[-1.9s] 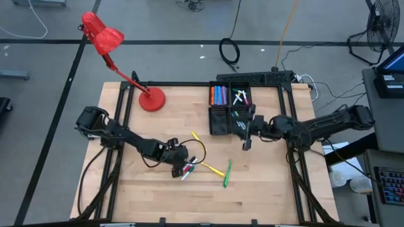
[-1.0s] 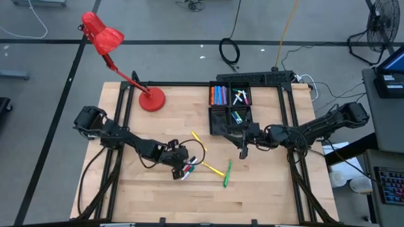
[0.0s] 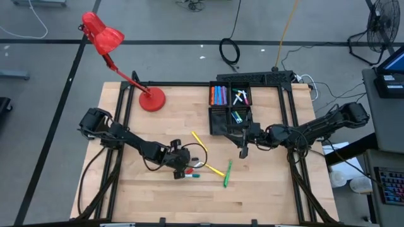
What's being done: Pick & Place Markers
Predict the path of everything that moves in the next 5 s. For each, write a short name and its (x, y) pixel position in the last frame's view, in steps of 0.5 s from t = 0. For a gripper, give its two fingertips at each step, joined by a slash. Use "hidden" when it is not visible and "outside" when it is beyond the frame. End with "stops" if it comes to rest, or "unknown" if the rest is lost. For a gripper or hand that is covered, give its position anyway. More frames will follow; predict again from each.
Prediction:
white marker with black cap: (190, 160) (195, 152) (199, 146) (200, 143) (201, 140) (199, 148) (191, 157) (190, 158) (190, 158) (189, 157) (188, 153)
robot's left gripper: (185, 157)/(185, 161) (185, 152)/(185, 153) (201, 145)/(201, 146) (203, 143)/(202, 144) (203, 138)/(203, 140) (203, 138)/(203, 139) (197, 143)/(197, 143) (188, 157)/(186, 164) (190, 157)/(188, 163) (190, 158)/(189, 160) (193, 150)/(193, 152)
robot's right gripper: (224, 132)/(226, 125) (224, 132)/(225, 124) (230, 120)/(234, 114) (214, 136)/(216, 127) (202, 145)/(204, 130) (203, 140)/(203, 139) (203, 143)/(203, 138) (201, 146)/(202, 136) (201, 146)/(202, 136) (202, 146)/(204, 137) (201, 136)/(204, 127)

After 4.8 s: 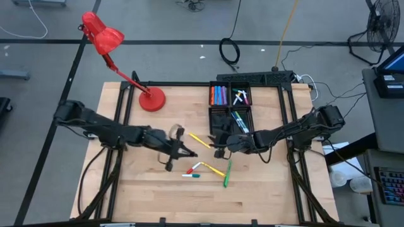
white marker with black cap: (188, 154) (187, 151) (186, 147) (186, 143) (186, 143) (186, 143) (191, 133) hidden (236, 99) (238, 98) (240, 98)
robot's left gripper: (194, 154)/(194, 156) (192, 145)/(192, 147) (193, 145)/(192, 147) (193, 143)/(193, 145) (193, 143)/(193, 145) (193, 141)/(192, 146) (188, 123)/(189, 132) (179, 116)/(182, 123) (179, 115)/(182, 122) (180, 118)/(183, 124) (182, 149)/(181, 157)
robot's right gripper: (208, 134)/(211, 126) (189, 141)/(191, 131) (185, 147)/(186, 136) (183, 147)/(184, 136) (183, 142)/(184, 140) (183, 142)/(183, 140) (193, 125)/(193, 124) (225, 94)/(226, 93) (237, 95)/(239, 93) (235, 93)/(240, 90) (213, 120)/(214, 113)

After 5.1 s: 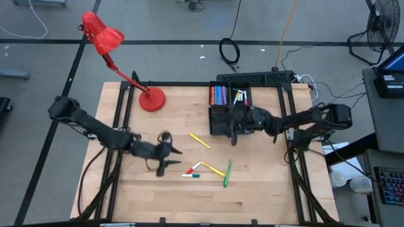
white marker with red cap: (194, 168) (194, 168) (193, 169) (193, 170) (194, 168) (192, 161) (189, 158) (188, 159) (188, 153) (189, 141) (189, 137)
robot's left gripper: (183, 154)/(182, 162) (196, 161)/(196, 169) (191, 162)/(191, 169) (192, 169)/(192, 176) (190, 167)/(190, 174) (187, 156)/(189, 163) (183, 155)/(184, 162) (183, 155)/(185, 162) (182, 158)/(182, 159) (192, 138)/(192, 140) (192, 136)/(192, 138)
robot's right gripper: (213, 126)/(213, 118) (215, 138)/(215, 129) (214, 135)/(215, 126) (214, 135)/(214, 126) (214, 135)/(214, 126) (214, 135)/(214, 126) (214, 135)/(214, 126) (214, 135)/(214, 127) (214, 132)/(215, 124) (216, 123)/(220, 115) (207, 133)/(209, 121)

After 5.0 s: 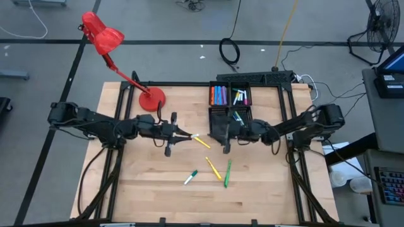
white marker with red cap: (189, 137) (189, 138) (194, 131) (201, 123) (220, 111) (238, 98) (242, 99) (242, 103) stops
white marker with green cap: (191, 177) (191, 177) (191, 177) (191, 177) (191, 177) (191, 177) hidden hidden (206, 183) stops
robot's left gripper: (192, 136)/(192, 138) (192, 138)/(192, 140) (192, 138)/(192, 140) (191, 129)/(191, 140) (190, 127)/(191, 140) (190, 126)/(191, 138) (190, 140)/(188, 153) (188, 170)/(189, 183) (189, 173)/(191, 184) (202, 169)/(197, 181) (208, 178)/(201, 188)
robot's right gripper: (207, 133)/(209, 121) (190, 141)/(191, 128) (190, 138)/(190, 137) (200, 118)/(200, 117) (235, 94)/(236, 93) (240, 93)/(242, 91) (232, 94)/(238, 89) (235, 100)/(240, 93) (240, 99)/(246, 92) (241, 99)/(247, 91) (238, 101)/(244, 94)

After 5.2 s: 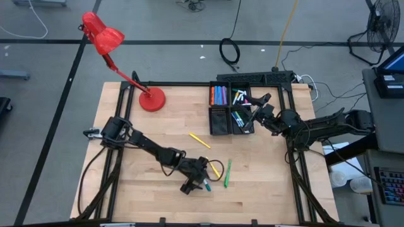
white marker with green cap: (206, 183) (206, 181) (204, 170) (199, 146) (198, 144) (196, 144) (198, 143) (198, 143) (204, 137) (219, 123) (235, 110)
robot's left gripper: (206, 178)/(200, 189) (201, 180)/(200, 181) (203, 170)/(203, 171) (201, 142)/(200, 143) (201, 144)/(200, 145) (200, 144)/(199, 146) (201, 142)/(200, 144) (201, 142)/(201, 143) stops
robot's right gripper: (238, 101)/(243, 94) (238, 101)/(243, 94) (237, 102)/(242, 95) (229, 111)/(233, 103) (200, 139)/(201, 129) (205, 129)/(208, 121) (204, 147)/(204, 138) (200, 145)/(200, 138) (200, 139)/(201, 137) (215, 113)/(216, 111) (240, 97)/(241, 97)

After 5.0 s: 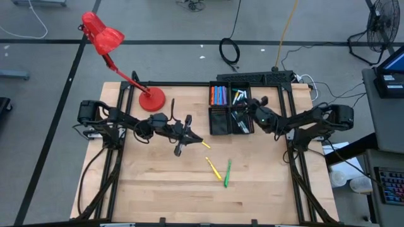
robot's left gripper: (203, 140)/(202, 141) (203, 139)/(203, 141) (203, 139)/(203, 141) (204, 136)/(204, 137) (203, 130)/(203, 131) (203, 124)/(203, 125) stops
robot's right gripper: (240, 97)/(241, 97) (240, 98)/(247, 94) (237, 100)/(245, 96) (235, 117)/(241, 111) (243, 127)/(248, 123) (245, 123)/(249, 119) (247, 119)/(249, 117) (248, 124)/(249, 122) (247, 125)/(249, 121) (247, 123)/(249, 121) (250, 123)/(253, 119)

